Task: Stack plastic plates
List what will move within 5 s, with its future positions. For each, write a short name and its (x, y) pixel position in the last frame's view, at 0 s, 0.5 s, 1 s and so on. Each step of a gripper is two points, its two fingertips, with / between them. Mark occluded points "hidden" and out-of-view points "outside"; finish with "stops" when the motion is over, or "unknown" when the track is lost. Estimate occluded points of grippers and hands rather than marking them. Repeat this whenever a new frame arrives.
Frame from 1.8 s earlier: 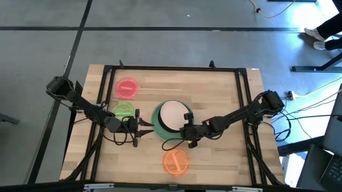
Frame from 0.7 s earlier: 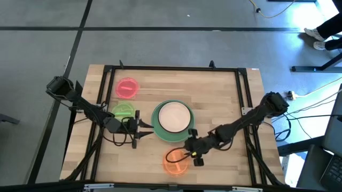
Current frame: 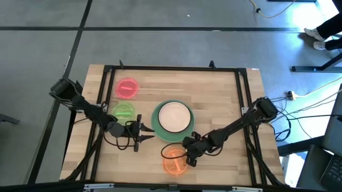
translucent orange plate: (176, 162) (176, 162) (178, 164) (182, 162) (182, 150) (177, 127) (175, 117) stops
robot's right gripper: (184, 154)/(186, 149) (185, 155)/(186, 150) (185, 152)/(185, 152) (187, 149)/(187, 149) (187, 138)/(187, 137) (184, 117)/(184, 117) (182, 102)/(182, 102) (181, 105)/(181, 105) (180, 110)/(181, 107) (187, 131)/(187, 125) (193, 142)/(194, 136)

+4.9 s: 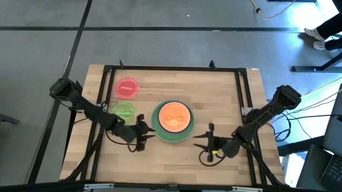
translucent lime green plate: (123, 112) (123, 112) (123, 112) (123, 112) (124, 112) (129, 113) (143, 115) (158, 117) (165, 116) (172, 115) (174, 115)
robot's left gripper: (155, 132)/(155, 136) (134, 125)/(136, 128) (128, 124)/(129, 127) (127, 122)/(128, 125) (127, 123)/(127, 123) (130, 124)/(130, 124) (140, 124)/(140, 124) (156, 129)/(156, 129) (169, 129)/(169, 129) (171, 125)/(171, 125) (170, 123)/(170, 127)
robot's right gripper: (193, 143)/(194, 137) (191, 137)/(192, 132) (191, 137)/(192, 131) (190, 138)/(191, 132) stops

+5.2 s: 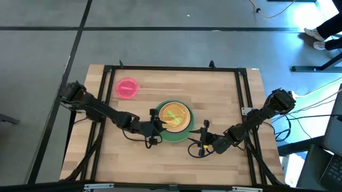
translucent pink plate: (127, 88) (127, 88) (127, 88) (127, 88) (127, 88) (127, 88) (127, 87) (131, 89) (143, 93) (156, 99) (167, 109)
robot's left gripper: (167, 123)/(166, 128) (149, 113)/(149, 116) (138, 103)/(139, 105) (133, 97)/(134, 100) (133, 95)/(134, 97) (131, 94)/(132, 96) (131, 95)/(131, 95) (133, 97)/(133, 97) (143, 101)/(143, 101) (156, 110)/(156, 110) (166, 123)/(166, 123)

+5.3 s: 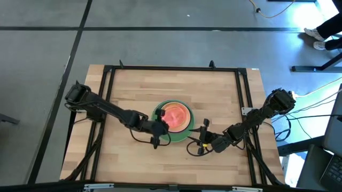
robot's left gripper: (168, 127)/(168, 127) (168, 125)/(168, 126) (168, 125)/(167, 129) (165, 123)/(165, 126) (157, 117)/(157, 119) (146, 113)/(146, 113) (140, 111)/(140, 111) (139, 113)/(139, 113) (136, 109)/(136, 109) (135, 104)/(135, 104) (135, 104)/(135, 104)
robot's right gripper: (188, 136)/(189, 131) (188, 136)/(189, 131) (188, 136)/(189, 131) (188, 137)/(189, 131) (192, 133)/(193, 127) (200, 123)/(200, 122) (209, 120)/(209, 120) (212, 118)/(212, 118) (214, 107)/(214, 107) (214, 103)/(214, 103) (214, 103)/(214, 103)

